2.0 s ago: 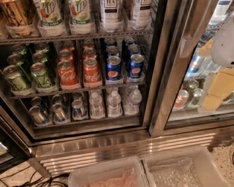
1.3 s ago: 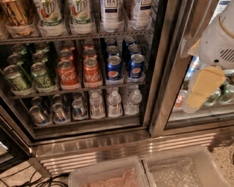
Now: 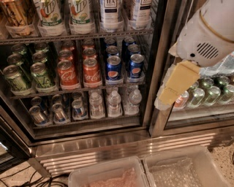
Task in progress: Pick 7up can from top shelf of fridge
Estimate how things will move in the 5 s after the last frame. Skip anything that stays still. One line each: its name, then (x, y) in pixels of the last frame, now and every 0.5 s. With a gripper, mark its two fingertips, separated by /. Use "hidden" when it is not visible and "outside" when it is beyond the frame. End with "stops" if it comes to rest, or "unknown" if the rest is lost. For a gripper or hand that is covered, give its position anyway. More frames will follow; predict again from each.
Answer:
gripper with yellow fingers: (159, 107)/(170, 52) (126, 99)/(158, 46) (105, 89)/(148, 38) (91, 90)/(136, 41) (76, 83)/(122, 38) (59, 73)/(109, 33) (50, 68)/(102, 30) (49, 61)/(99, 28) (47, 55)/(97, 26) (55, 42)/(98, 23) (63, 29)/(100, 20)

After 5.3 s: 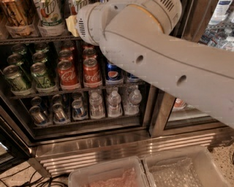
gripper with yellow fingers: (68, 21)/(101, 18) (68, 19)/(100, 16) (64, 17)/(97, 14) (62, 16)/(95, 12) (64, 13)/(95, 10) (66, 10)/(95, 8) (66, 7)/(94, 6) (66, 6)/(94, 5) (66, 6)/(94, 4) stops

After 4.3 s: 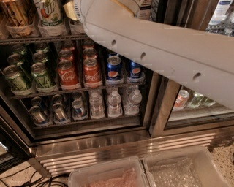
white 7up can: (80, 13) (80, 13) (80, 13) (80, 11) (79, 9) (79, 7) (80, 5) stops
gripper with yellow fingers: (66, 6)/(94, 4) (67, 6)/(93, 4) (67, 5)/(91, 4) (67, 5)/(90, 3) (67, 4)/(89, 2) (67, 1)/(89, 1) (68, 0)/(90, 0) stops

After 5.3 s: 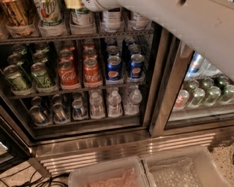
white 7up can: (81, 5) (80, 5) (80, 5) (78, 2) (77, 1) (75, 2) (69, 6) (68, 7) (68, 7) (67, 10) (65, 19)
gripper with yellow fingers: (69, 0)/(91, 0) (68, 1)/(90, 0) (68, 1)/(90, 0) outside outside outside (56, 0)/(79, 0) (55, 1)/(79, 0) (55, 1)/(79, 0) (54, 3)/(78, 1) (52, 12)/(76, 7)

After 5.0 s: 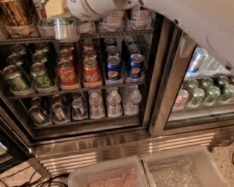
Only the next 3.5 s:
white 7up can: (65, 19) (60, 40) (59, 55) (68, 82) (78, 109) (84, 127) (86, 129) (94, 131)
gripper with yellow fingers: (52, 12)/(76, 7) (47, 33)/(72, 28) (46, 47)/(72, 42) (57, 73)/(81, 72) (67, 98)/(90, 101) (75, 116)/(97, 121) (78, 117)/(99, 123) (88, 119)/(107, 128)

